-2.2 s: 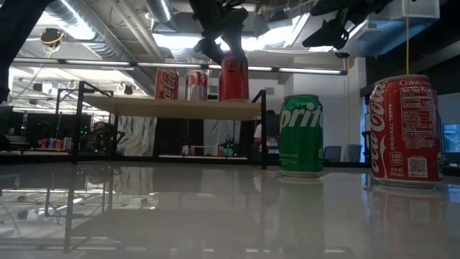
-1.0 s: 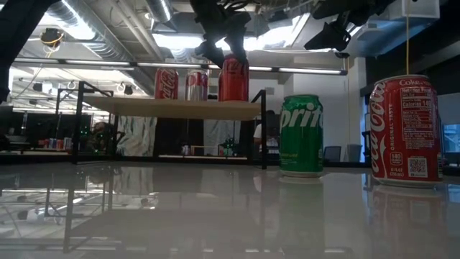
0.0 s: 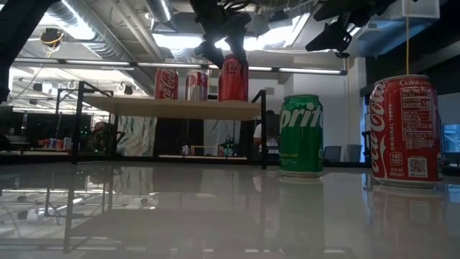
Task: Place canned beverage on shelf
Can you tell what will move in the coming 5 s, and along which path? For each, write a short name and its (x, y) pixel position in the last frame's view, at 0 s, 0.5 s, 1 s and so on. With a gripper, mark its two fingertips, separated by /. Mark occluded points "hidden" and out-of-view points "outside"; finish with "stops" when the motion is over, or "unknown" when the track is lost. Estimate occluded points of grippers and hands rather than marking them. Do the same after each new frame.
robot's left gripper: (228, 72)/(243, 64) (226, 72)/(243, 64) (224, 68)/(243, 59) (218, 32)/(234, 18) outside (257, 23)/(270, 3) (264, 22)/outside stops
robot's right gripper: (314, 20)/(307, 49) (315, 21)/(307, 49) (315, 21)/(307, 50) (317, 20)/(306, 47) outside outside outside outside outside outside outside

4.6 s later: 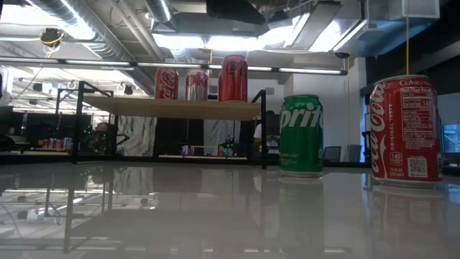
silver Diet Coke can: hidden hidden hidden hidden hidden hidden hidden hidden (429, 33) (293, 19) (248, 59)
robot's left gripper: (264, 22)/outside (264, 21)/outside (264, 22)/outside (264, 22)/outside (264, 22)/outside (264, 22)/outside (264, 21)/outside (261, 10)/outside outside (172, 4)/outside (176, 36)/(167, 9)
robot's right gripper: outside outside outside outside outside outside outside outside outside/(422, 35) outside/(280, 3) (252, 32)/(245, 51)

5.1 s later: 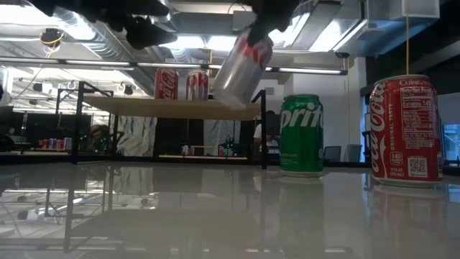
silver Diet Coke can: (243, 70) (248, 106) (250, 113) (251, 115) (241, 109) (227, 102) (221, 99) (221, 99) (221, 100) (223, 97) (218, 76)
robot's left gripper: (178, 40)/(170, 15) (187, 62)/(184, 42) (202, 82)/(206, 65) (218, 103)/(227, 85) (229, 112)/(240, 94) (230, 111)/(240, 93) (231, 109)/(239, 94) (231, 109)/(239, 95) (231, 109)/(239, 95) (231, 109)/(239, 95) (236, 70)/(243, 50)
robot's right gripper: (250, 43)/(242, 60) (257, 84)/(243, 92) (258, 93)/(245, 100) (259, 93)/(246, 100) (251, 85)/(238, 95) (238, 74)/(226, 86) (234, 71)/(222, 83) (233, 71)/(221, 83) (234, 71)/(221, 83) (239, 52)/(229, 68) outside/(275, 14)

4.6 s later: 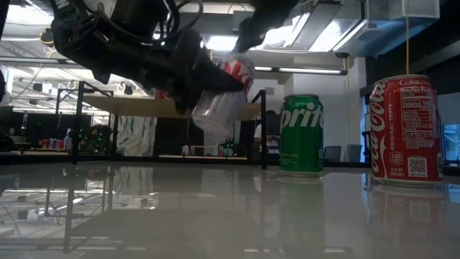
silver Diet Coke can: (223, 96) (216, 71) (210, 47) (206, 47) (204, 64) (203, 74) (202, 74) stops
robot's left gripper: (233, 104)/(240, 89) (233, 59)/(240, 40) (215, 37)/(224, 22) (206, 56)/(216, 47) (204, 68)/(213, 60) (206, 81)/(216, 74) (204, 84)/(215, 78) (203, 85)/(216, 78) (203, 85)/(216, 78) (202, 85)/(217, 77) (202, 83)/(217, 74)
robot's right gripper: (247, 36)/(236, 53) outside/(281, 13) (298, 14)/(286, 32) stops

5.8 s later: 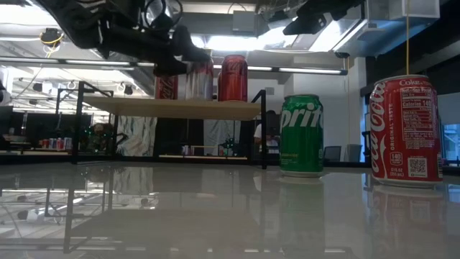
robot's left gripper: (197, 70)/(210, 59) (179, 42)/(193, 32) (183, 12)/outside (192, 1)/outside (202, 24)/outside (202, 21)/outside stops
robot's right gripper: (297, 16)/(285, 33) (297, 12)/(285, 33) outside/(288, 14) outside/(324, 2) outside/(367, 29) (398, 37)/(425, 60) (371, 19)/(409, 53) (367, 52)/(413, 76) (365, 76)/(412, 92) (370, 90)/(419, 102) (372, 100)/(422, 110)

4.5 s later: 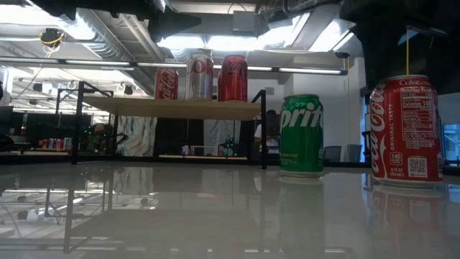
red Coca-Cola Original Taste can: (406, 130) (406, 130) (402, 130) (401, 130) (366, 121) (323, 110) (297, 103) (341, 116) (352, 127) stops
robot's right gripper: (370, 90)/(419, 102) (372, 100)/(422, 110) (365, 98)/(415, 109) (362, 97)/(412, 109) (368, 98)/(405, 107) (343, 87)/(363, 104) (297, 55)/(292, 84) (350, 67)/(316, 91) (366, 86)/(330, 106) stops

